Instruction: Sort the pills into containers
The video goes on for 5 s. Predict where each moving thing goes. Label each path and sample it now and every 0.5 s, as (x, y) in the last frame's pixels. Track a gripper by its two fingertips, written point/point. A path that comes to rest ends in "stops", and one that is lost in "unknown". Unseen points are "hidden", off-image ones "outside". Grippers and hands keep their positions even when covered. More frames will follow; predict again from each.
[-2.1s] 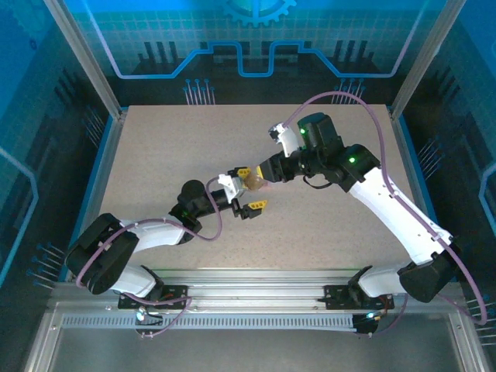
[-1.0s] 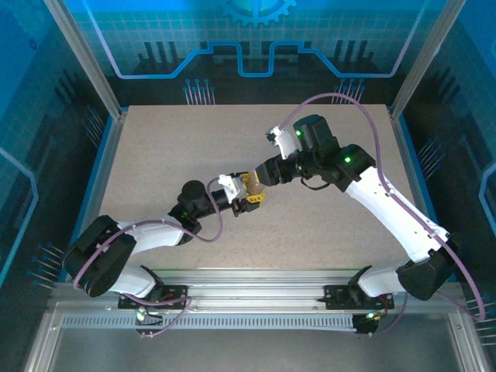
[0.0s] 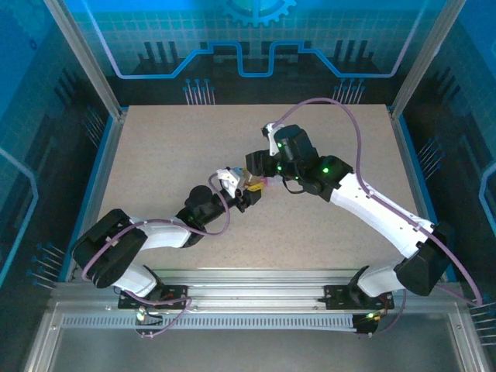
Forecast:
clear pill bottle: (252, 175) (253, 176) (251, 185) (253, 196) (252, 196) (248, 186) (243, 177) (243, 177) (245, 188) (248, 196) (246, 191)
gold bottle cap: hidden hidden (257, 177) (260, 186) (259, 187) (256, 177) hidden hidden (255, 179) (257, 183) hidden
robot's left gripper: (252, 174)/(262, 184) (253, 174)/(263, 184) (254, 181)/(262, 193) (259, 195)/(261, 211) (259, 197)/(261, 212) (251, 182)/(258, 195) (244, 173)/(254, 185) (241, 172)/(252, 182) (243, 182)/(252, 194) (251, 192)/(257, 206) (251, 190)/(257, 204)
robot's right gripper: (250, 159)/(265, 155) (249, 161)/(260, 159) (250, 174)/(257, 168) (256, 196)/(256, 185) (257, 202)/(254, 175) (247, 166)/(261, 148) (238, 158)/(256, 151) (240, 165)/(252, 161) (245, 179)/(250, 172) (252, 194)/(251, 181) (260, 193)/(259, 170)

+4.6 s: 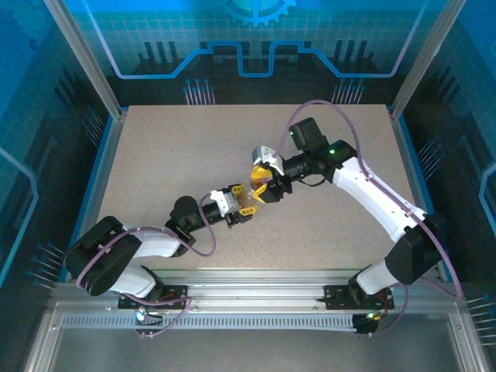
clear pill bottle: (248, 197) (245, 189) (242, 181) (239, 177) (239, 177) (242, 183) (247, 194) (245, 186) (239, 189) stops
gold bottle cap: (258, 184) hidden hidden hidden hidden hidden (259, 178) (271, 163) (288, 168) (289, 181) (290, 184)
robot's left gripper: (251, 192)/(257, 206) (250, 188)/(256, 202) (240, 177)/(250, 189) (236, 172)/(248, 183) (236, 172)/(247, 182) (242, 176)/(252, 189) (251, 191)/(258, 205) (243, 184)/(252, 196) (234, 192)/(244, 202) (235, 195)/(244, 204) (230, 193)/(239, 203)
robot's right gripper: (254, 195)/(253, 179) (261, 191)/(262, 168) (242, 158)/(260, 149) (234, 160)/(253, 156) (236, 164)/(245, 162) (238, 177)/(244, 169) (251, 192)/(248, 180) (263, 169)/(268, 159) (279, 172)/(287, 165) (281, 187)/(289, 180) (280, 188)/(288, 182)

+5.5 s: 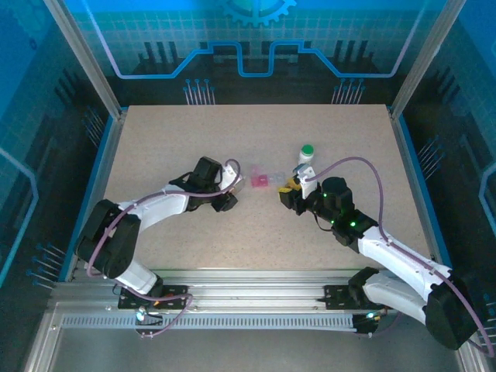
clear pill bottle: (235, 186) (241, 188) (242, 186) (241, 182) (240, 179) (241, 179) (243, 180) (246, 178) (245, 177) hidden hidden
robot's left gripper: (225, 190)/(234, 200) (231, 191)/(237, 201) (231, 191)/(236, 202) (230, 188)/(235, 198) (229, 184)/(233, 195) (231, 184)/(235, 195) (231, 183)/(234, 195) (234, 178)/(235, 191) (232, 176)/(233, 188) (231, 174)/(231, 187) (232, 172)/(231, 185)

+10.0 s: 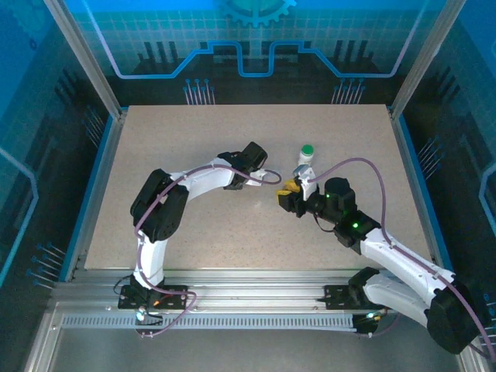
clear pill bottle: hidden hidden hidden (231, 160) (234, 168) (241, 184) (244, 194) (246, 201) (245, 203) (242, 189) (243, 182)
gold bottle cap: (288, 185) (288, 186) (288, 185) (292, 180) (288, 177) (274, 180) (265, 186) (259, 193) (255, 195) (248, 179) hidden
robot's left gripper: (231, 168)/(230, 181) (228, 170)/(229, 183) (227, 172)/(231, 185) (228, 173)/(238, 182) (236, 164)/(246, 177) (244, 180)/(251, 195) (249, 187)/(255, 203) (253, 196)/(256, 212) (252, 201)/(254, 217) (247, 183)/(253, 198) (239, 177)/(248, 190)
robot's right gripper: (277, 191)/(284, 184) (277, 192)/(283, 185) (277, 192)/(284, 185) (281, 189)/(288, 182) (280, 178)/(286, 169) (265, 185)/(268, 172) (248, 189)/(249, 176) (246, 198)/(245, 186) (249, 208)/(245, 196) (235, 184)/(237, 173) (236, 172)/(244, 168)

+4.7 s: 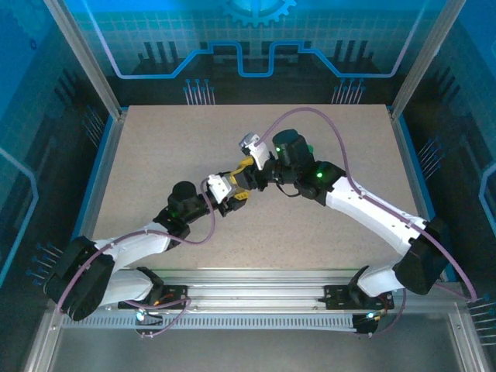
clear pill bottle: (241, 181) (245, 182) (248, 183) (250, 183) (252, 183) (253, 181) (254, 179) (253, 179) (251, 181) (249, 186) (250, 190)
gold bottle cap: (246, 170) hidden hidden hidden hidden hidden (259, 170) (257, 171) (253, 174) (252, 178) (254, 182)
robot's left gripper: (241, 178)/(249, 191) (238, 177)/(247, 189) (248, 178)/(256, 190) (251, 178)/(260, 191) (253, 176)/(261, 189) (253, 177)/(262, 190) (252, 175)/(261, 188) (251, 175)/(260, 188) (251, 179)/(259, 193) (251, 181)/(258, 196) (254, 187)/(259, 202)
robot's right gripper: (234, 176)/(240, 168) (238, 169)/(247, 167) (242, 167)/(253, 165) (243, 167)/(257, 165) (246, 167)/(264, 165) (252, 162)/(272, 159) (264, 159)/(281, 147) (263, 189)/(274, 170) (256, 200)/(261, 181) (260, 191)/(265, 170) (261, 191)/(260, 169)

